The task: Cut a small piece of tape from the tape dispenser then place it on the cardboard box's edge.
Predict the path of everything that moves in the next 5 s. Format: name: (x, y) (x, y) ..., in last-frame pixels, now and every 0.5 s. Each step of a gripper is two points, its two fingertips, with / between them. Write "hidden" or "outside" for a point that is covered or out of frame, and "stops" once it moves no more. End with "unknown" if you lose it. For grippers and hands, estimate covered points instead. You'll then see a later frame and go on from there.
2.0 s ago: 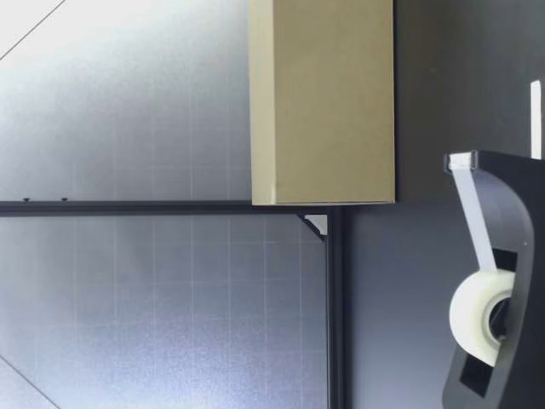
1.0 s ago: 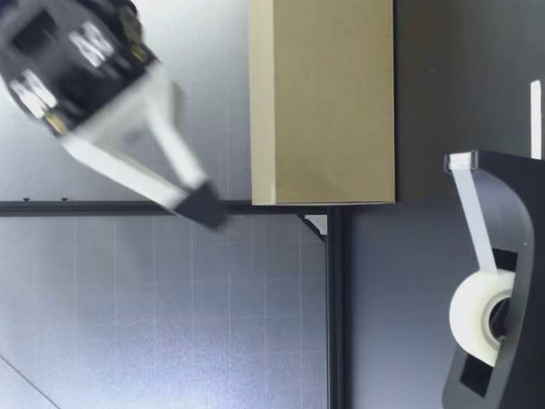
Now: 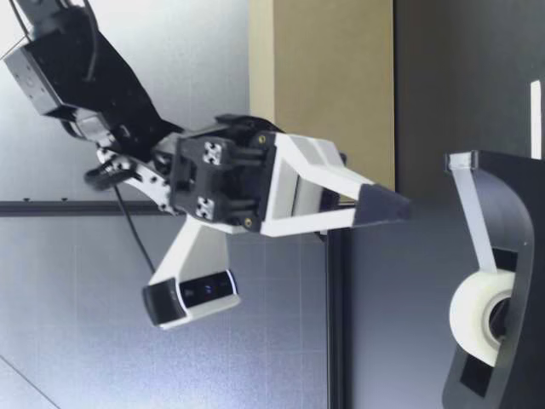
small piece of translucent tape: (470, 199) (470, 199) (470, 199) (471, 199) (453, 171) (434, 143) (456, 127) (487, 107) (446, 99) (284, 127) (222, 165)
robot's left gripper: outside outside outside outside outside outside outside outside outside (186, 386)/(177, 404) (209, 294)/(203, 295)
robot's right gripper: (377, 211)/(387, 210) (406, 221)/(436, 210) (433, 218)/(462, 208) (447, 209)/(455, 207) (409, 217)/(411, 216) (409, 157)/(411, 156) (421, 120)/(423, 120) (472, 127)/(473, 127) (416, 115)/(417, 115) (272, 123)/(273, 124) (176, 178)/(177, 179)

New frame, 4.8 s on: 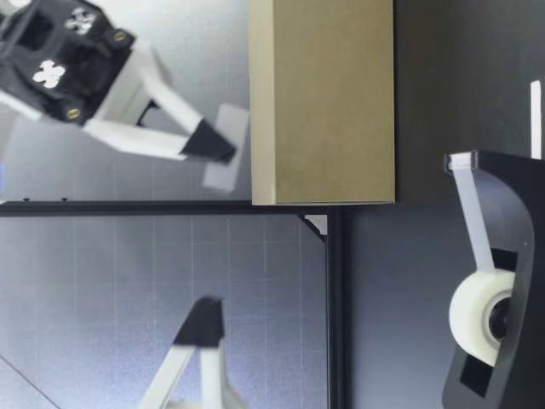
small piece of translucent tape: (226, 147) (216, 190) (208, 226) (208, 232) (214, 232) (223, 233) (206, 209) (235, 199) (259, 199) (270, 199) (273, 199)
robot's left gripper: (206, 322)/(199, 328) (200, 283)/(195, 283) (199, 282)/(194, 282) (202, 281)/(201, 281) (202, 281)/(201, 281) (208, 279)/(207, 279) (195, 244)/(194, 243) (235, 226)/(234, 226) (255, 226)/(253, 225) (271, 226)/(269, 225) (271, 226)/(269, 225)
robot's right gripper: (207, 157)/(207, 158) (183, 203)/(184, 203) (195, 236)/(195, 237) (194, 240)/(194, 240) (200, 238)/(204, 238) (211, 218)/(222, 216) (186, 150)/(191, 143) (183, 159)/(183, 153) (217, 172)/(217, 171) (249, 185)/(249, 184) (265, 193)/(264, 192)

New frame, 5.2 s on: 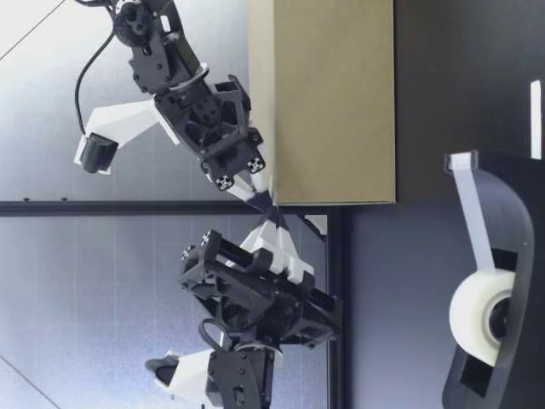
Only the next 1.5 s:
robot's left gripper: (271, 226)/(269, 225) (295, 241)/(264, 222) (255, 262)/(233, 241) (180, 263)/(175, 256)
robot's right gripper: (264, 197)/(263, 196) (262, 198)/(261, 197) (169, 210)/(169, 209) (138, 167)/(138, 167)

